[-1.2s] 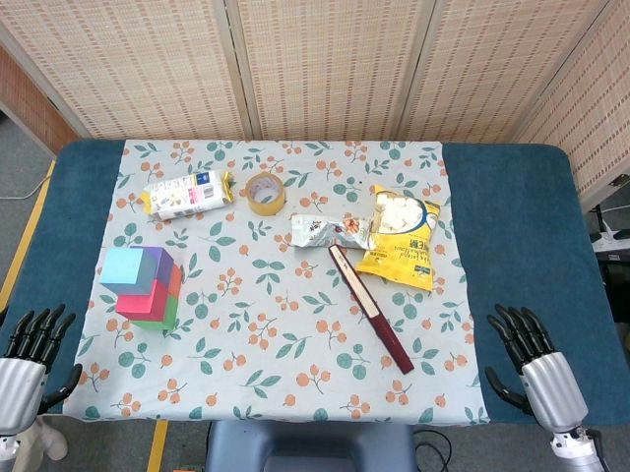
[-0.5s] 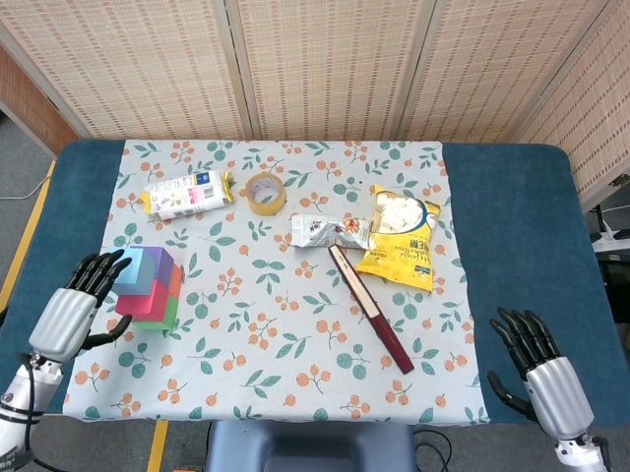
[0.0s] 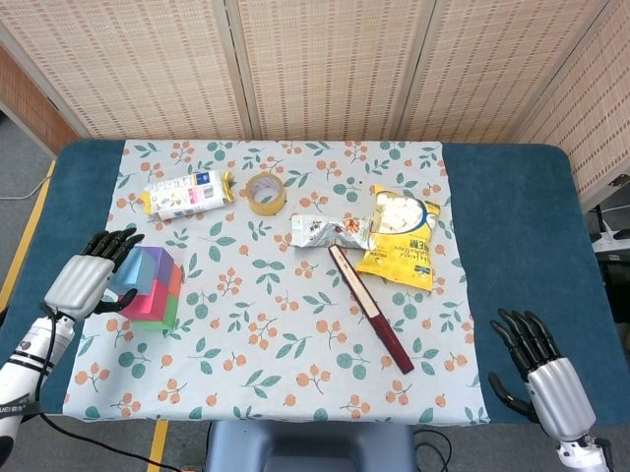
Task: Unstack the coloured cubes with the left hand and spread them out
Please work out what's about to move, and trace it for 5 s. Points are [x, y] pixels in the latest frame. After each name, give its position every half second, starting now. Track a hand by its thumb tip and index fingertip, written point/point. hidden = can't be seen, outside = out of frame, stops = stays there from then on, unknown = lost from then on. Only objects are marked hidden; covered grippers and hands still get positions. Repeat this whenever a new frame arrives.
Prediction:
light blue cube: [128, 270] [131, 267] [194, 264] [266, 280] [279, 288] stops
pink-red cube: [142, 299] [142, 299] [142, 299] [142, 299] [142, 299] [142, 299] [142, 299] [161, 301] [233, 310] [248, 311] [248, 311]
green cube: [156, 311] [156, 311] [156, 311] [156, 311] [156, 311] [156, 311] [156, 311] [163, 311] [184, 311] stops
left robot hand: [135, 291]/[143, 236] [136, 286]/[142, 240] [193, 284]/[206, 238] [267, 297]/[285, 260] [262, 303]/[284, 257] [193, 302]/[209, 251] [99, 330]/[106, 286] [126, 335]/[135, 296] [194, 341]/[211, 297] [229, 342]/[250, 294] [235, 338]/[257, 292]
right robot hand: [490, 374]/[492, 322] [492, 372]/[493, 319] [487, 374]/[487, 320] [494, 376]/[494, 320] [493, 381]/[493, 325] [490, 387]/[489, 331] [486, 393]/[483, 337] [486, 392]/[483, 336] [487, 389]/[484, 333] stops

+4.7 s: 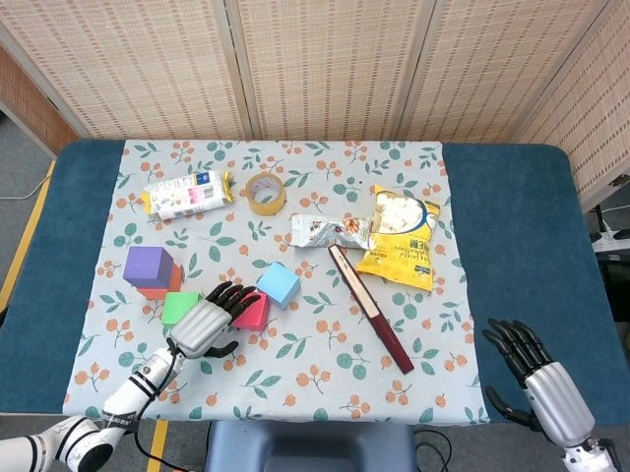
pink-red cube: [248, 311] [248, 311] [247, 316] [247, 339] [253, 370] stops
purple cube: [149, 266] [149, 266] [149, 266] [149, 266] [149, 266] [149, 266] [149, 266] [153, 264] [178, 245] [203, 244] [208, 241]
left robot hand: [236, 343]/[260, 297] [234, 334]/[255, 288] [236, 332]/[253, 294] [234, 357]/[255, 317] [238, 389]/[262, 341] [203, 352]/[221, 300] [167, 298]/[176, 247] [164, 281]/[171, 239] [190, 260]/[196, 220] [215, 258]/[222, 221] [211, 264]/[222, 216]
right robot hand: [487, 386]/[483, 331] [488, 385]/[485, 329] [490, 384]/[487, 328] [486, 388]/[482, 332] [480, 395]/[474, 340] [479, 394]/[473, 339] [479, 393]/[473, 338] [480, 391]/[474, 337] [483, 388]/[478, 333] [488, 379]/[487, 323] [485, 387]/[482, 332]

